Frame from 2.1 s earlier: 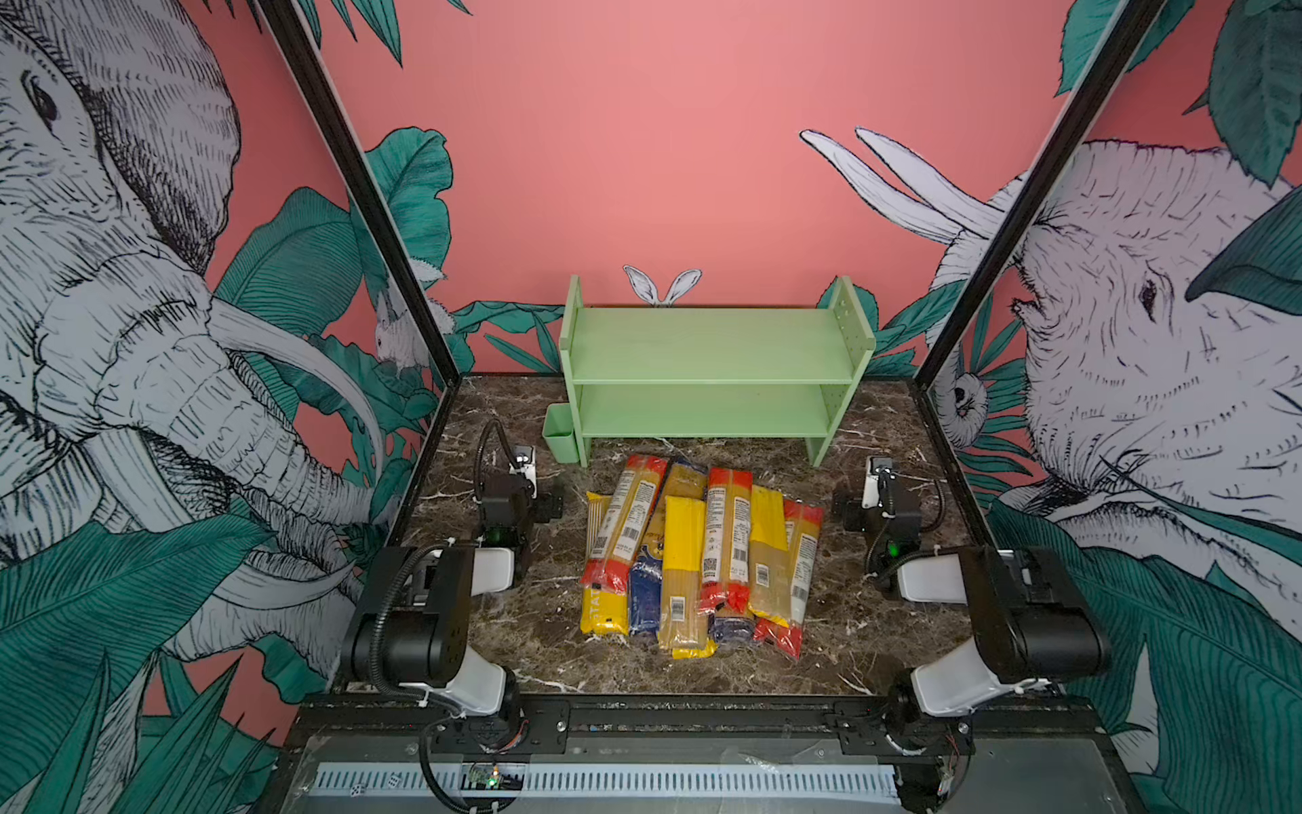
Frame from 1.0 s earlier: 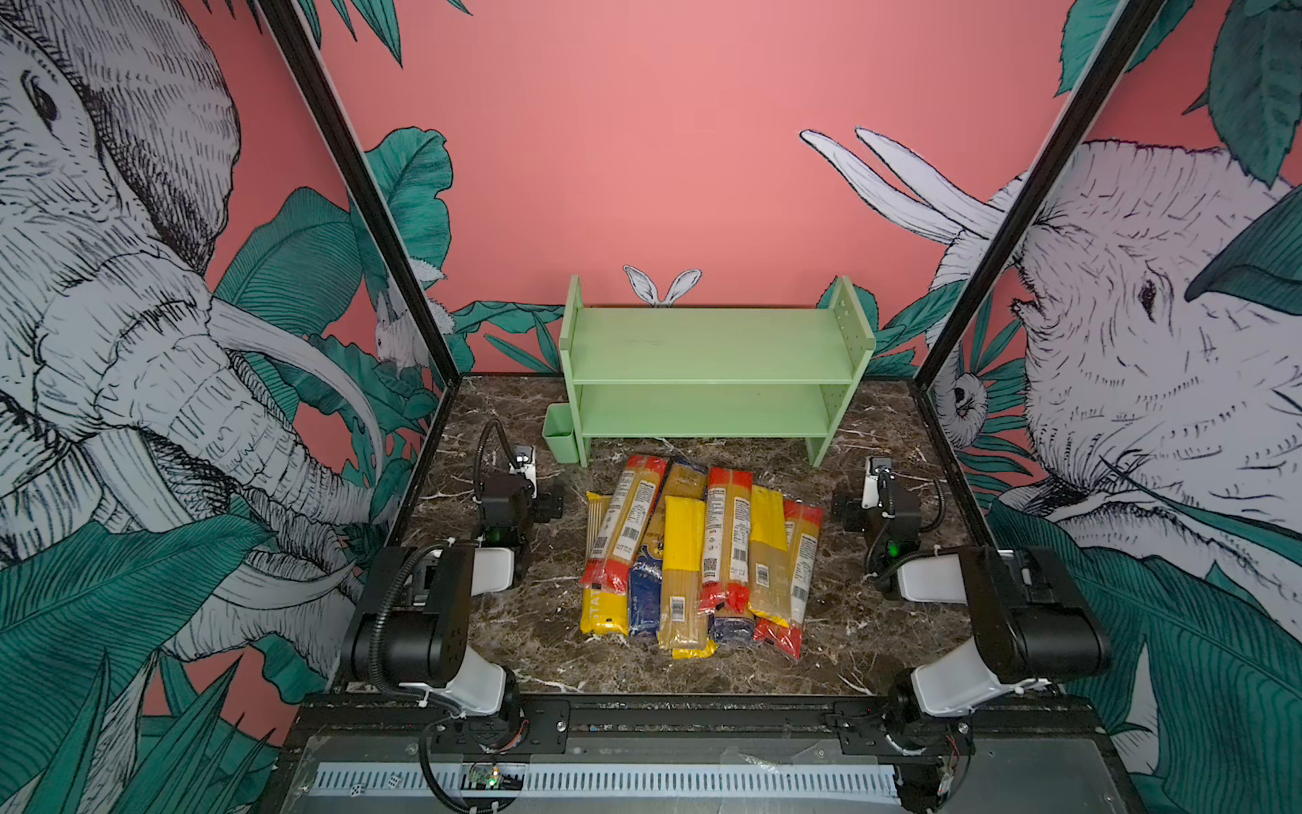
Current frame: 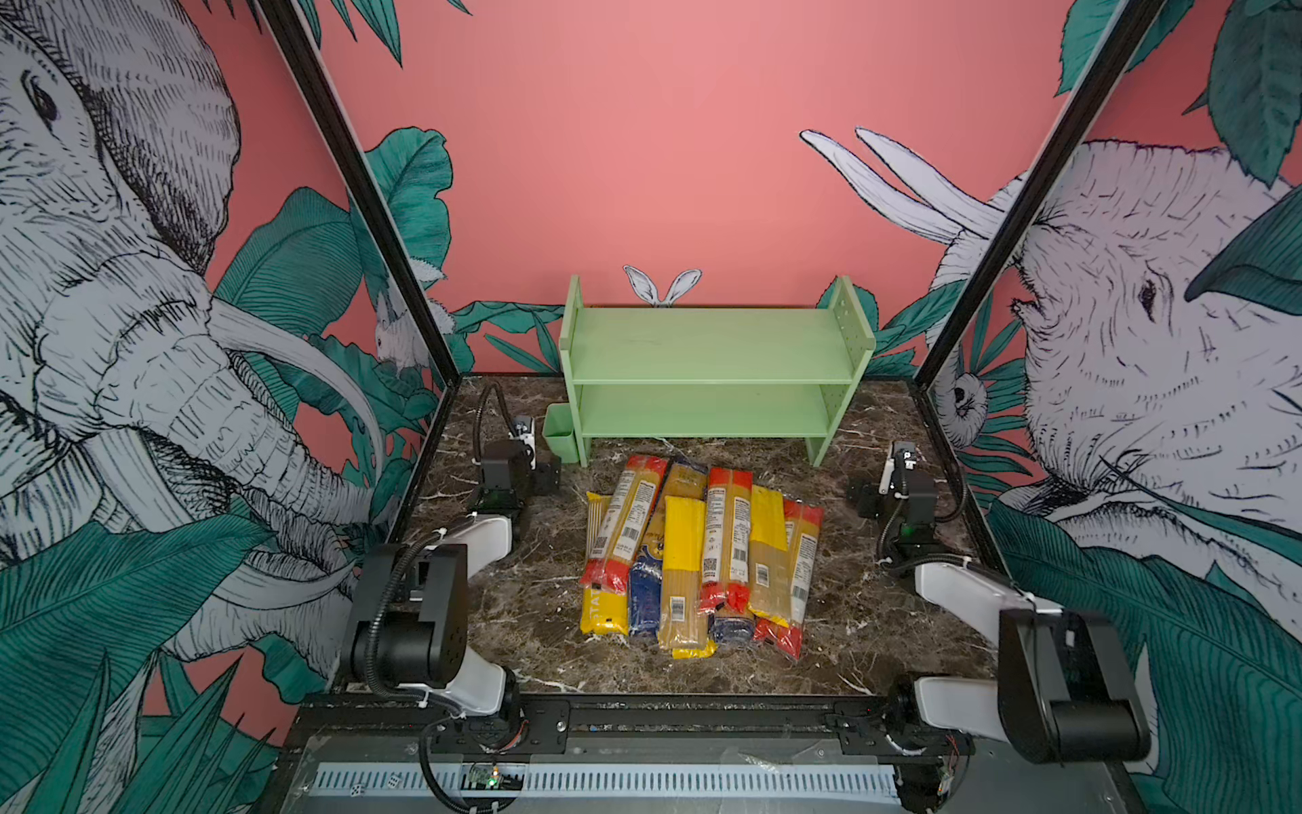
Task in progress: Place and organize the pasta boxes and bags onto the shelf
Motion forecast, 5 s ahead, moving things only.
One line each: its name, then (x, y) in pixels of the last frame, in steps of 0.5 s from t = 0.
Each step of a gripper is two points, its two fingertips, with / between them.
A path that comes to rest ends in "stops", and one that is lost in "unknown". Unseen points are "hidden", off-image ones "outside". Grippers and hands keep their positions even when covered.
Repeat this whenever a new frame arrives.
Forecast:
red spaghetti bag: (726, 539) (726, 539) (726, 539) (726, 538) (725, 537) (724, 535) (736, 545) (765, 542) (792, 510) (794, 419) (792, 347)
left gripper: (555, 486)/(555, 464) (578, 503)/(581, 477) (605, 532)/(610, 498) (612, 537)/(618, 502) (613, 536)/(619, 501) (614, 535)/(621, 501) (621, 525)/(627, 490) (627, 519)/(633, 484) (636, 508)/(642, 474) (644, 497)/(650, 464) (651, 487)/(658, 454)
right gripper: (854, 509)/(854, 484) (829, 512)/(829, 482) (791, 525)/(791, 489) (762, 529)/(770, 502) (736, 532)/(754, 517) (710, 535)/(738, 531) (723, 546)/(752, 542) (753, 546)/(783, 541) (782, 517)/(813, 510) (782, 428)/(815, 420) (782, 361)/(813, 355)

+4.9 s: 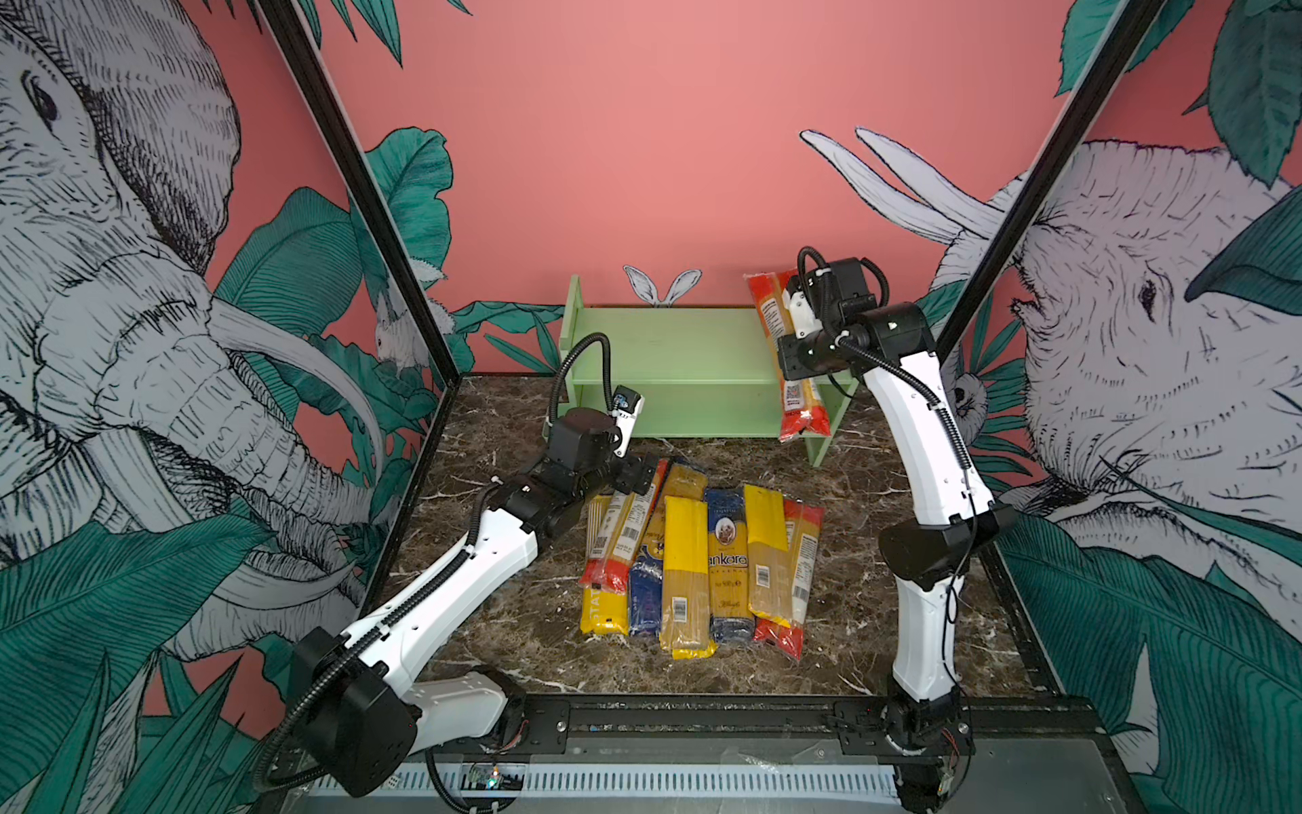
red spaghetti bag: (787, 354) (808, 326) (820, 326) (824, 338) stops
left gripper: (649, 490)/(655, 458) (658, 479)/(666, 448) (663, 478)/(669, 448) (657, 483)/(663, 452) (641, 496)/(647, 463) (624, 513)/(630, 479) (614, 535)/(621, 500) (630, 541)/(636, 504) (635, 540)/(641, 504) stops
right gripper: (779, 366)/(810, 360) (792, 345)/(825, 339) (800, 335)/(836, 329) (797, 344)/(829, 334) (785, 381)/(796, 355) (773, 427)/(767, 389) (763, 500)/(768, 471) (753, 564)/(784, 554) (746, 575)/(784, 572) stops

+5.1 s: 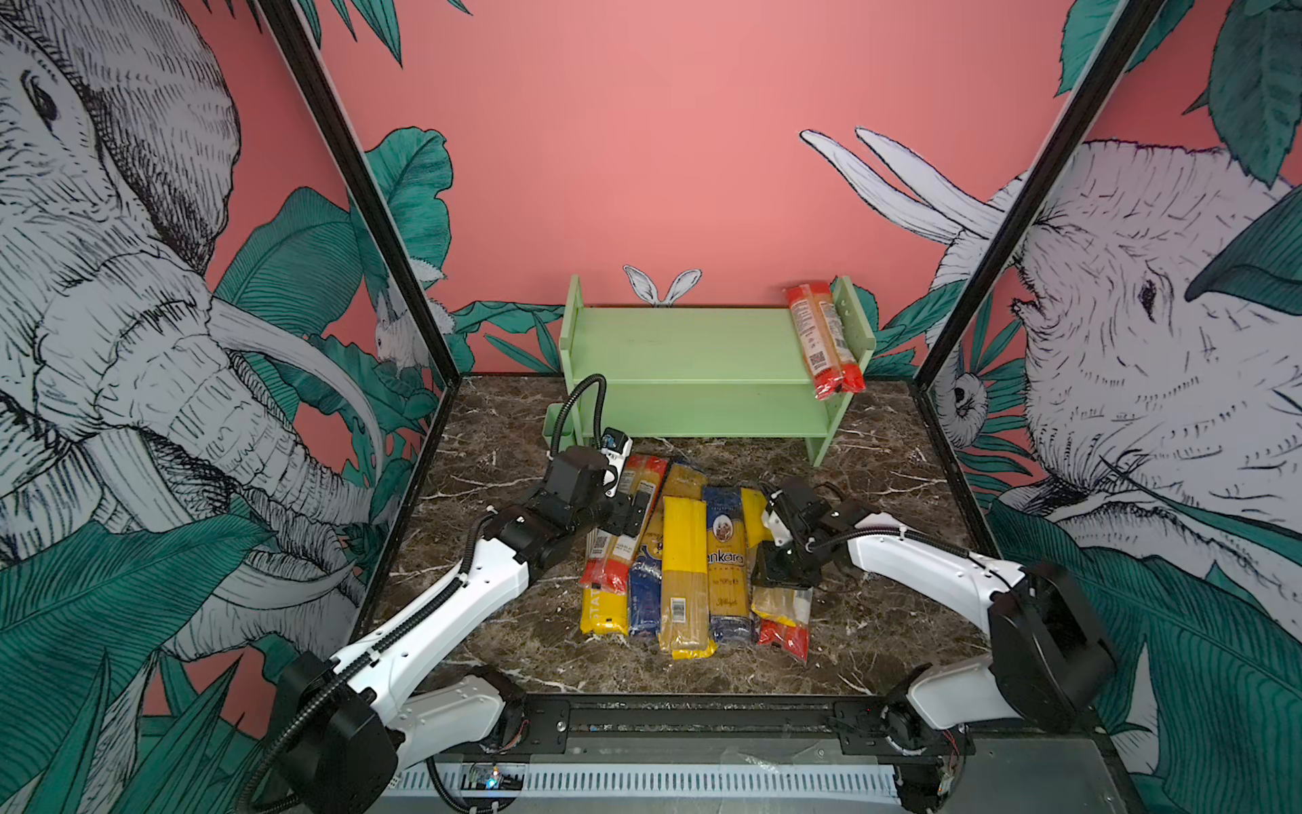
yellow spaghetti bag: (767, 556) (765, 554) (753, 536) (742, 501) (744, 436) (754, 353) (772, 312) (781, 329) (775, 342) stops
left gripper: (639, 531)/(645, 495) (645, 522)/(651, 487) (644, 517)/(650, 483) (642, 514)/(648, 480) (640, 512)/(646, 477) (639, 508)/(645, 474) (645, 500)/(652, 466) (651, 497)/(659, 464) (649, 497)/(656, 464) (639, 513)/(645, 478) (619, 545)/(635, 517)
right gripper: (753, 578)/(785, 576) (755, 568)/(785, 568) (744, 554)/(774, 548) (736, 525)/(766, 518) (739, 466)/(768, 455) (748, 388)/(776, 376) (762, 349)/(794, 341) (771, 357)/(804, 349) (766, 349)/(795, 332) (765, 368)/(770, 334) (770, 428)/(764, 390)

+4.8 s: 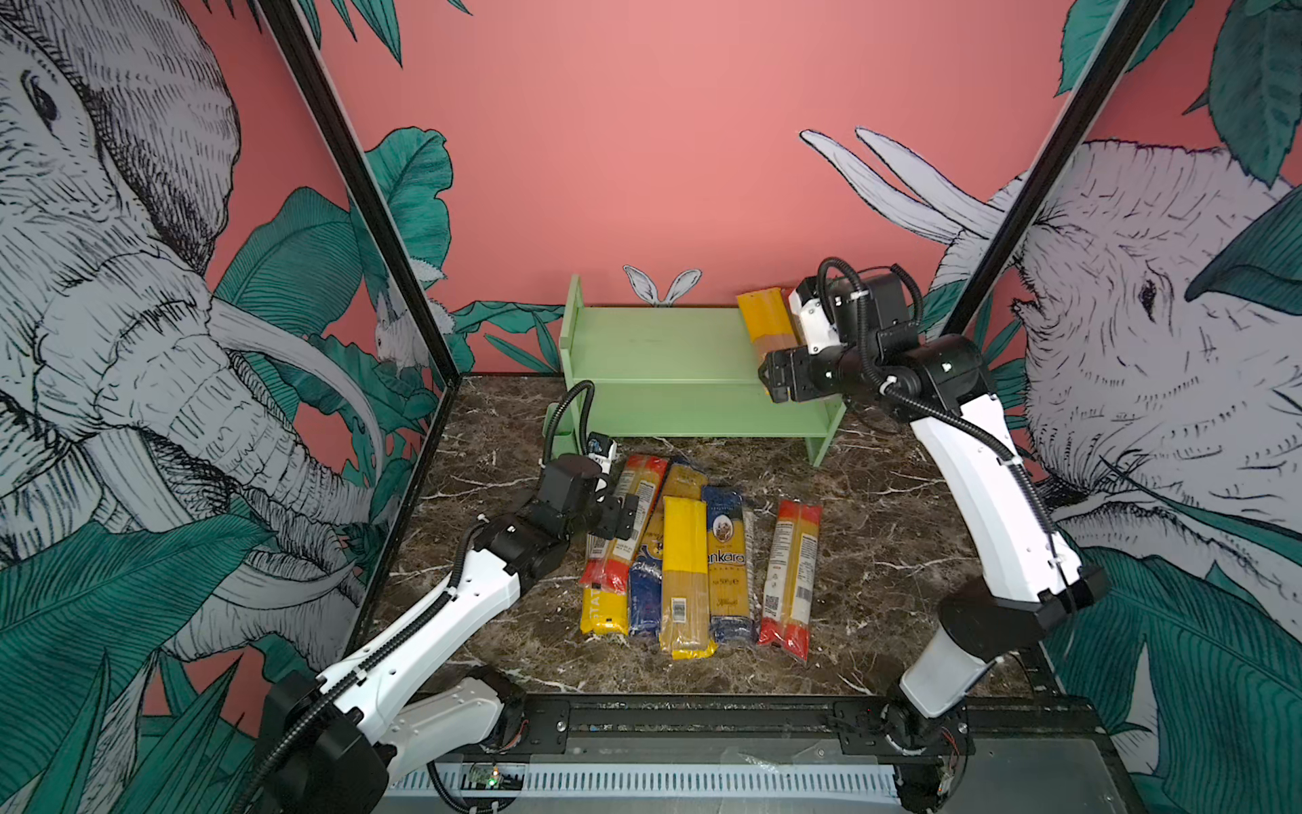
red spaghetti bag: (625, 523) (625, 523) (625, 521) (626, 519) (627, 517) (626, 519) (612, 519) (600, 512) (597, 470) (614, 377) (613, 321)
left gripper: (629, 535)/(635, 501) (607, 557)/(635, 536) (604, 556)/(635, 544) (604, 553)/(636, 547) (604, 549)/(637, 550) (603, 550)/(631, 554) (585, 553)/(613, 556) (566, 551)/(596, 553) (558, 518)/(589, 521) (591, 426)/(620, 430) (599, 367)/(629, 369)
right gripper: (769, 397)/(763, 360) (771, 463)/(765, 425) (775, 482)/(768, 442) (779, 492)/(772, 451) (783, 502)/(775, 459) (772, 492)/(766, 451) (756, 478)/(747, 444) (743, 468)/(734, 438) (740, 464)/(732, 435) (753, 464)/(744, 433) (770, 460)/(759, 429)

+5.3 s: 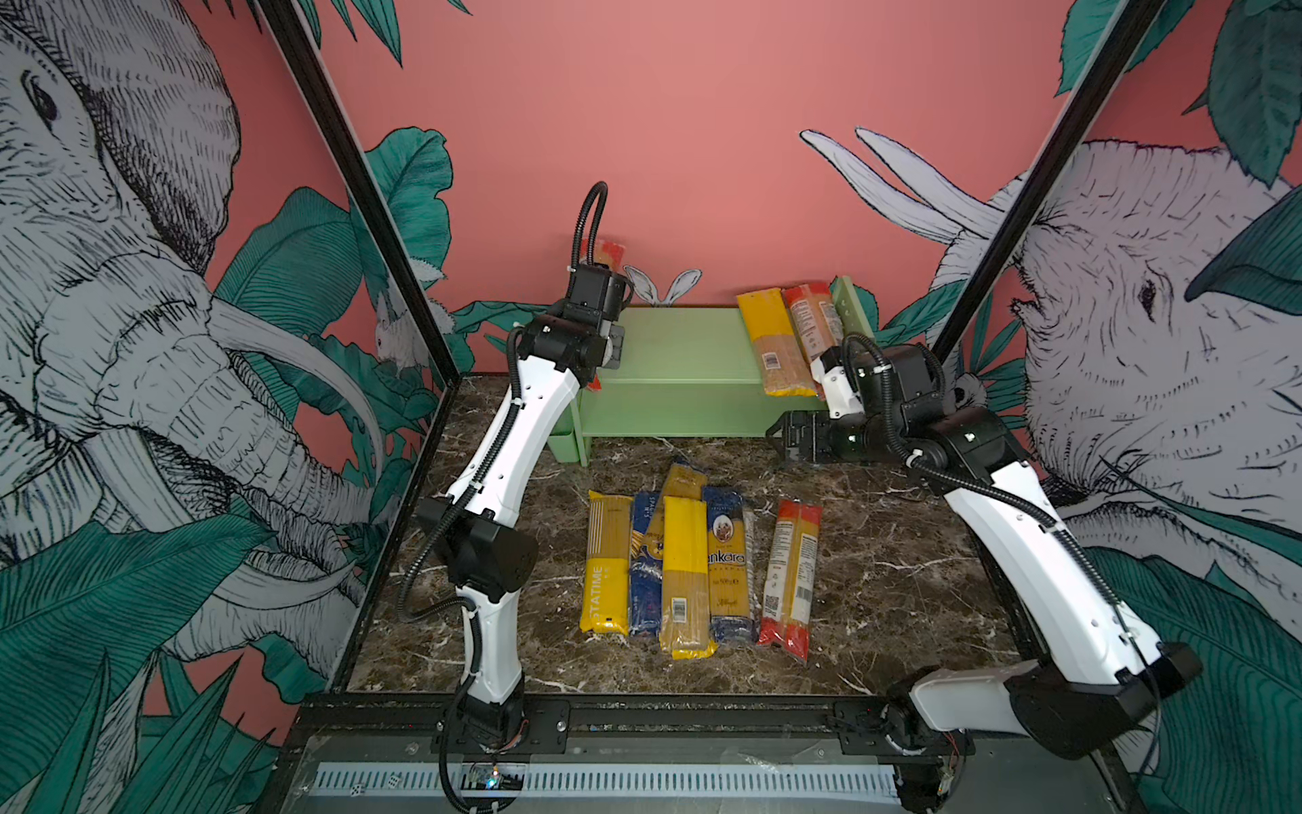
left gripper: (586, 358)/(618, 358) (586, 354)/(625, 352) (580, 362)/(617, 361) (584, 392)/(619, 393) (604, 457)/(637, 458) (625, 523)/(655, 524) (644, 569)/(673, 569) (650, 589)/(680, 580) (641, 611)/(665, 588) (651, 629)/(673, 603) (698, 638)/(734, 621)
right gripper: (781, 456)/(769, 425) (779, 452)/(769, 421) (787, 456)/(777, 424) (796, 465)/(787, 432) (808, 483)/(800, 447) (819, 500)/(814, 463) (827, 518)/(823, 479) (828, 529)/(824, 490) (829, 531)/(824, 491) (837, 546)/(831, 505) (866, 586)/(864, 539)

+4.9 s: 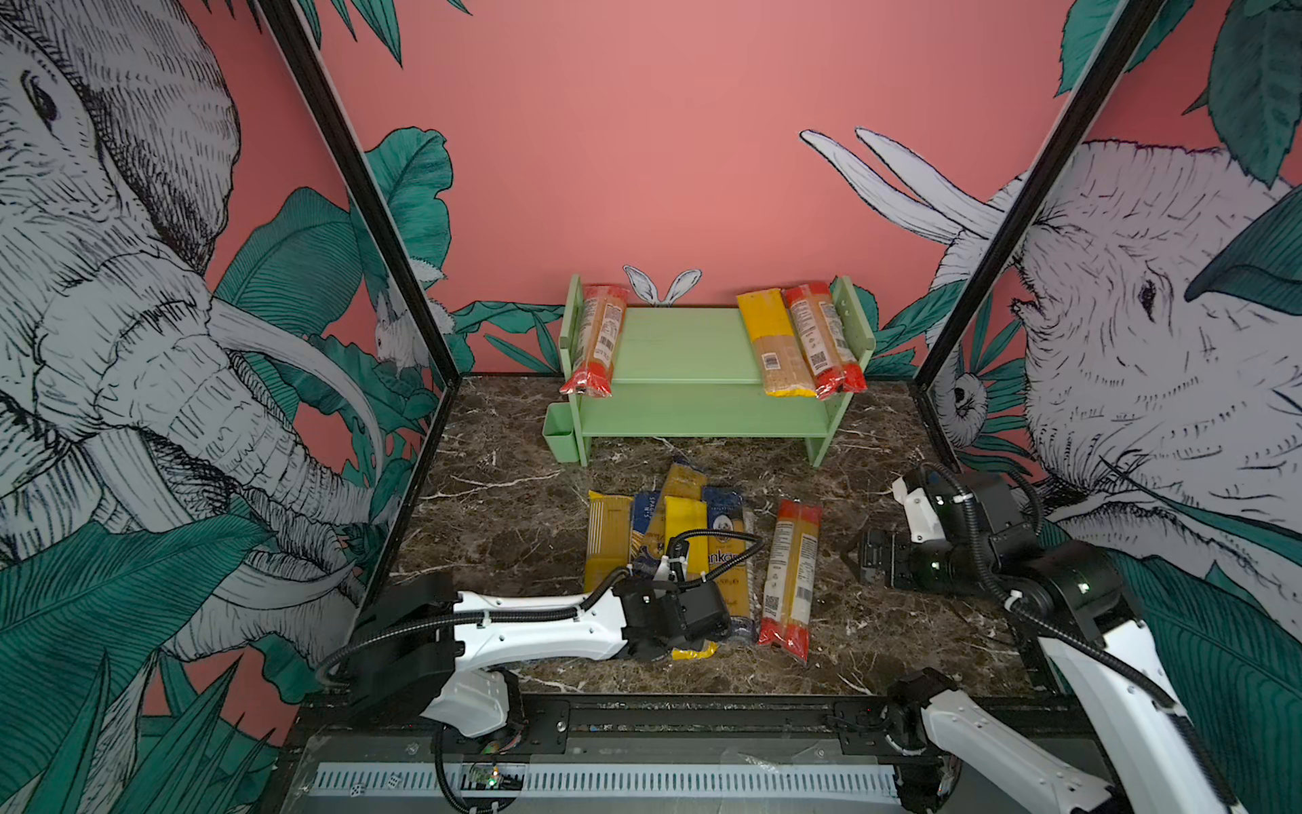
yellow spaghetti bag: (686, 574) (688, 574) (688, 576) (679, 577) (666, 562) (659, 517) (644, 449) (643, 352) (641, 322) stops
left gripper: (694, 639)/(728, 621) (716, 635)/(755, 621) (719, 637)/(758, 625) (705, 636)/(743, 624) (675, 623)/(710, 611) (659, 590)/(695, 581) (627, 529)/(663, 526) (621, 421)/(653, 423) (625, 370)/(659, 370) (618, 358)/(653, 356) (621, 358)/(659, 356)
right gripper: (863, 580)/(860, 533) (879, 613)/(877, 562) (880, 616)/(877, 567) (874, 610)/(871, 562) (863, 594)/(861, 547) (850, 578)/(847, 533) (842, 564)/(833, 526) (838, 523)/(822, 492) (814, 444)/(793, 415) (773, 403)/(757, 374) (771, 401)/(755, 374)

